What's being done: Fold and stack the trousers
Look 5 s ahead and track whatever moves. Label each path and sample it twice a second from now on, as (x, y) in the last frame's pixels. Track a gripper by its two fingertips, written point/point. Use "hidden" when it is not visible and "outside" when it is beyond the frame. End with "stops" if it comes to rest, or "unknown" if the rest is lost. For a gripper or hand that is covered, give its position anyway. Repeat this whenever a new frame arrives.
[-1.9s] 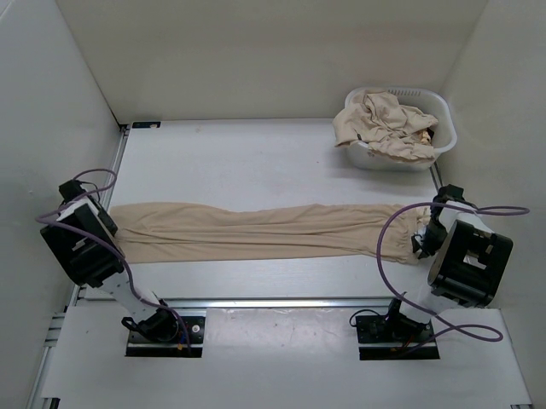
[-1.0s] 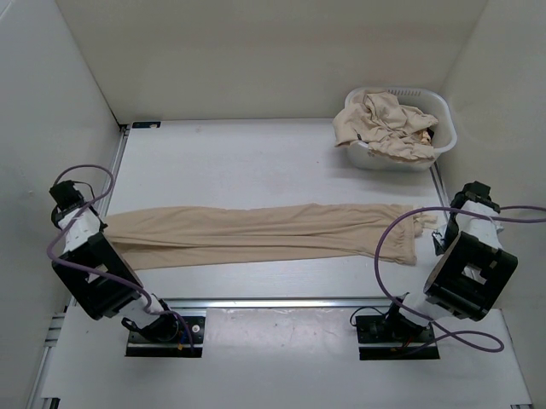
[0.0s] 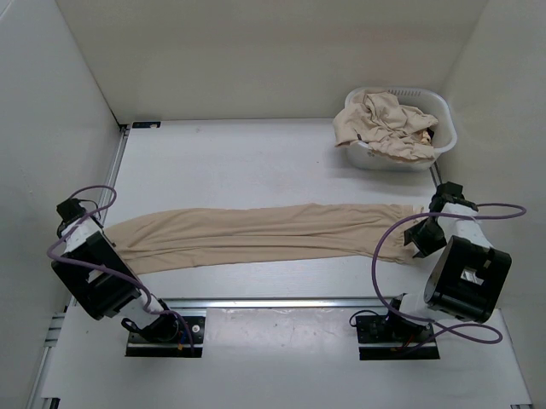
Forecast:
beige trousers: (264, 235) (264, 237) (264, 244) (264, 250) (265, 251) (265, 251) (265, 250) (265, 250) (263, 249) (259, 246) (256, 246)
robot's left gripper: (103, 261)/(103, 261) (104, 262)/(104, 262) (91, 254)/(91, 254) (95, 269)/(95, 269) (103, 301)/(116, 291) (84, 277)/(101, 265) (120, 272)/(138, 263) (117, 269)/(136, 261) (108, 264)/(129, 257) (95, 251)/(115, 243) (95, 250)/(115, 242)
robot's right gripper: (407, 246)/(415, 256) (409, 260)/(409, 260) (438, 248)/(438, 248) (444, 255)/(444, 255) (433, 253)/(443, 266) (428, 235)/(449, 248) (422, 233)/(442, 241) (409, 226)/(429, 237) (408, 226)/(408, 226) (403, 231)/(427, 246) (381, 228)/(407, 240)

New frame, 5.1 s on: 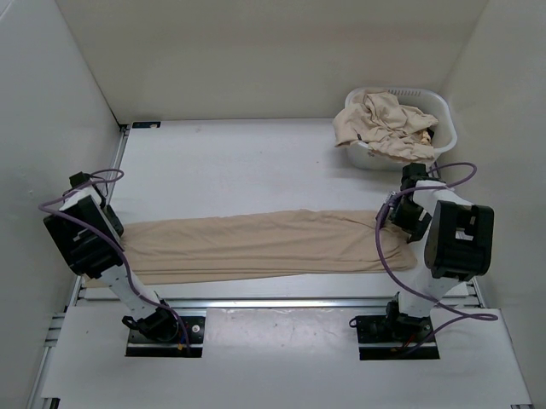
beige trousers: (256, 245) (253, 245) (280, 244) (291, 243) (273, 245) stops
robot's left gripper: (95, 250)/(115, 241) (97, 249)/(117, 240) (117, 237)/(138, 230) (158, 232)/(180, 232) (161, 241)/(183, 241) (151, 238)/(173, 237) (147, 239)/(170, 238) (146, 239)/(170, 238) stops
robot's right gripper: (383, 229)/(408, 241) (390, 235)/(392, 236) (428, 232)/(429, 233) (368, 213)/(370, 214) (312, 228)/(317, 230) (246, 231)/(270, 224) (318, 217)/(330, 218) (310, 222)/(323, 223) (305, 227)/(319, 227) (300, 225)/(300, 225) (294, 232)/(294, 232)

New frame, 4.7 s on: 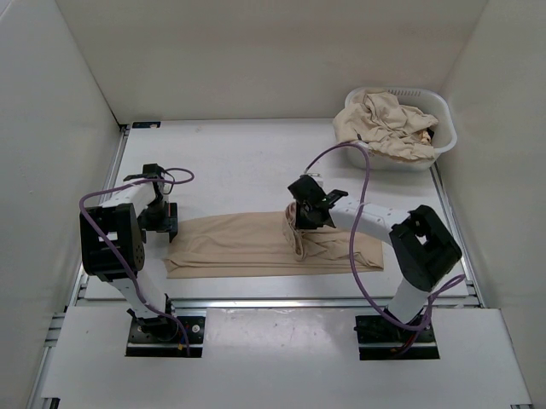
robot's left gripper: (146, 241)/(170, 241) (146, 243)/(169, 242) (146, 243)/(169, 242) (141, 208)/(166, 207) (261, 224)/(280, 246) (292, 248)/(305, 270) (291, 255)/(291, 255) (284, 247)/(290, 258) (280, 254)/(283, 259) (285, 239)/(285, 240) (266, 259)/(274, 275)
robot's right gripper: (300, 225)/(300, 225) (297, 246)/(297, 246) (278, 252)/(279, 251) (313, 244)/(333, 243) (373, 252)/(386, 265) (368, 254)/(378, 268) (376, 261)/(377, 262) (377, 261)/(377, 262) (377, 261)/(377, 262) (382, 264)/(383, 264) (387, 265)/(397, 277)

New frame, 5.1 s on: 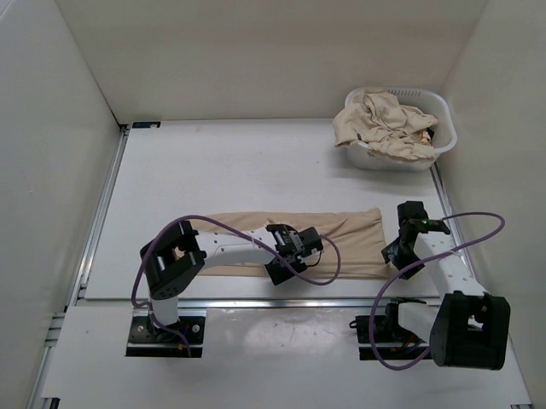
beige trousers: (282, 245) (282, 245) (282, 245) (282, 245) (282, 245) (281, 244) (281, 243) (296, 240) (313, 237) (312, 241) (305, 247)
robot's left gripper: (264, 257)/(274, 277) (268, 195)/(288, 212) (276, 219)/(293, 231) (273, 219)/(274, 219) (276, 211)/(295, 223) (279, 224)/(279, 224) (268, 223)/(282, 230) (259, 216)/(277, 224) (202, 202)/(226, 207) (195, 244)/(219, 244) (232, 254)/(254, 252)
robot's right gripper: (389, 263)/(401, 276) (386, 246)/(402, 259) (376, 259)/(391, 271) (378, 260)/(392, 271) (378, 260)/(392, 271) (379, 261)/(392, 273) (377, 242)/(392, 252) (372, 241)/(372, 242) (397, 221)/(397, 221) (349, 197)/(349, 197) (277, 231)/(277, 231)

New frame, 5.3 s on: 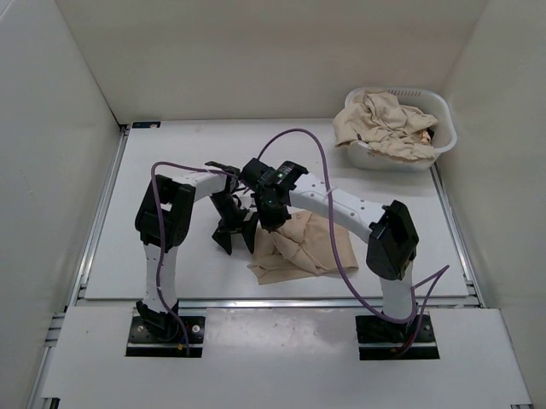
beige trousers: (304, 247) (299, 247) (299, 247) (299, 246) (298, 246) (295, 245) (297, 245) (299, 245) (294, 247) (279, 256) (277, 256)
robot's left gripper: (232, 254)/(253, 252) (203, 233)/(227, 235) (247, 210)/(269, 226) (263, 232)/(267, 235) (245, 206)/(245, 206) (225, 210)/(244, 213) (250, 252)/(264, 267) (261, 250)/(262, 251) (246, 265)/(246, 265) (222, 273)/(238, 292) (211, 221)/(234, 227)
robot's right gripper: (269, 231)/(269, 231) (243, 234)/(254, 228) (321, 235)/(334, 238) (324, 246)/(335, 249) (325, 251)/(335, 255) (323, 255)/(334, 256) (339, 241)/(350, 244) (345, 235)/(356, 240) (346, 248)/(357, 253) (346, 243)/(358, 248) (331, 259)/(343, 264)

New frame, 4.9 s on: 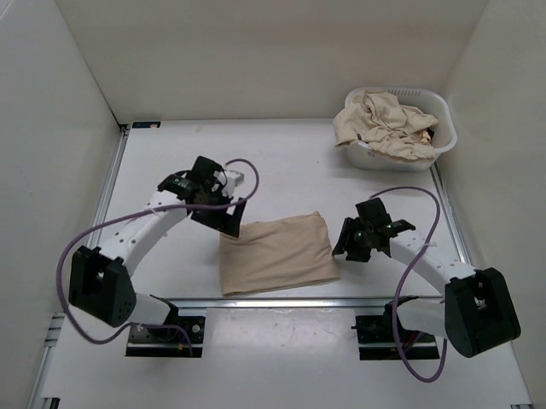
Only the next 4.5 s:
beige trousers: (277, 256) (277, 256) (276, 254) (276, 256) (276, 256) (281, 249) stops
robot's left gripper: (215, 226)/(238, 235) (224, 227)/(236, 229) (231, 213)/(231, 213) (206, 202)/(225, 203) (204, 272)/(225, 278) (200, 273)/(220, 283) (203, 260)/(224, 270) (148, 194)/(177, 193) (95, 214)/(125, 203) (117, 207)/(147, 198)
robot's right gripper: (333, 252)/(345, 257) (324, 260)/(331, 263) (327, 272)/(328, 272) (323, 233)/(337, 238) (323, 230)/(326, 231) (325, 218)/(325, 218) (326, 203)/(337, 212) (361, 199)/(388, 213) (396, 212)/(423, 229) (378, 220)/(403, 237)

